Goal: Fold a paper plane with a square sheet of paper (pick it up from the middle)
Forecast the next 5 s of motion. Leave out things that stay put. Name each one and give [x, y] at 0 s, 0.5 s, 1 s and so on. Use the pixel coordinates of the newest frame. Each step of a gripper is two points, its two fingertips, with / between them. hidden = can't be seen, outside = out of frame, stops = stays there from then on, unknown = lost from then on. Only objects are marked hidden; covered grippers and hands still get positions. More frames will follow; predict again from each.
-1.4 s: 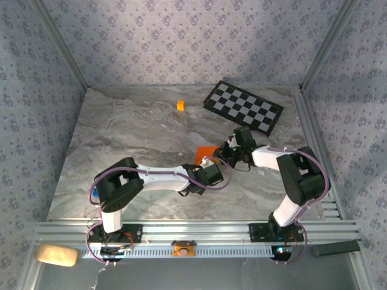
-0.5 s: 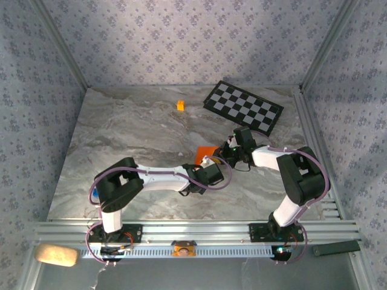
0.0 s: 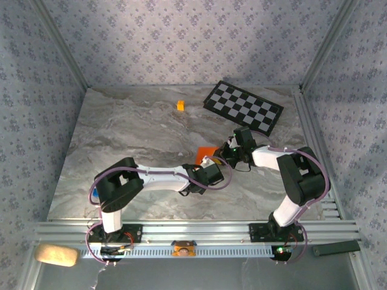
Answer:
robot's left gripper: [197, 178]/[197, 178] [199, 177]/[199, 177] [205, 178]/[205, 178] [206, 178]/[206, 178] [208, 178]/[208, 178] [207, 177]/[207, 177] [206, 175]/[206, 175] [204, 175]/[204, 175] stops
robot's right gripper: [212, 158]/[212, 158] [222, 148]/[227, 152] [224, 154]/[230, 159] [221, 158]/[225, 160] [218, 160]/[222, 162] [211, 162]/[212, 163] [206, 160]/[207, 160] [206, 160]/[206, 160] [204, 159]/[204, 160] stops

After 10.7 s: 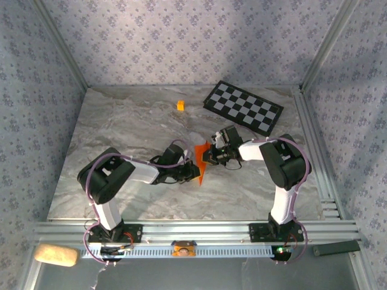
robot's left gripper: [200, 175]/[201, 175] [200, 176]/[201, 175] [201, 177]/[201, 177] [201, 178]/[202, 177] [201, 179]/[201, 179] [201, 180]/[201, 180] [195, 185]/[199, 183] [206, 170]/[206, 170] [207, 172]/[207, 172] [203, 178]/[203, 178] [203, 182]/[203, 182]

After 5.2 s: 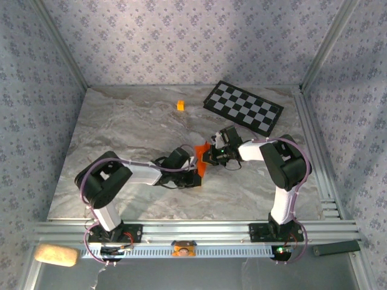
robot's left gripper: [202, 185]/[202, 185] [199, 180]/[199, 180] [198, 165]/[198, 165] [200, 166]/[200, 166] [204, 167]/[204, 167] [204, 170]/[204, 170] [206, 172]/[206, 172] [203, 175]/[203, 175] stops
robot's right gripper: [202, 161]/[203, 161] [203, 162]/[203, 162] [203, 164]/[204, 164] [203, 164]/[204, 164] [204, 164]/[204, 164] [204, 164]/[204, 164] [204, 164]/[204, 164] [205, 164]/[205, 165] [210, 159]/[210, 160] [203, 161]/[204, 162] [208, 159]/[209, 159]

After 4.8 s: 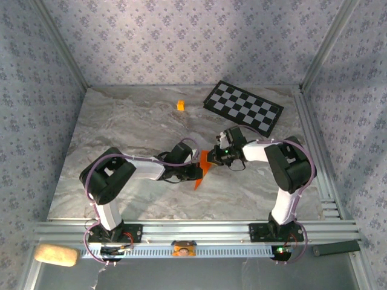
robot's right gripper: [207, 160]/[208, 161] [215, 151]/[215, 152] [220, 145]/[222, 146] [209, 148]/[211, 149] [207, 158]/[208, 158] [219, 149]/[220, 150] [208, 152]/[209, 152] [209, 160]/[210, 161] [207, 156]/[208, 156] [208, 162]/[208, 162] [208, 162]/[208, 162]

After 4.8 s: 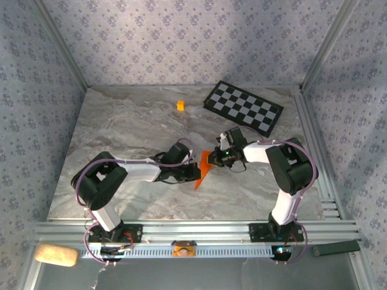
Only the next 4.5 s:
orange folded paper: [205, 165] [205, 165] [205, 165] [205, 165] [205, 165] [205, 165] [206, 164] [207, 164] [196, 157] [184, 161]
robot's left gripper: [201, 177]/[201, 177] [207, 174]/[207, 174] [197, 184]/[197, 184] [188, 190]/[188, 190] [188, 177]/[188, 177] [194, 173]/[197, 172] [197, 172]/[200, 171] [204, 170]/[204, 170] [196, 161]/[196, 161] [182, 165]/[182, 165]
robot's right gripper: [208, 162]/[208, 162] [208, 162]/[208, 162] [208, 162]/[208, 162] [208, 162]/[208, 162] [206, 160]/[208, 161] [217, 162]/[220, 163] [217, 164]/[219, 165] stops

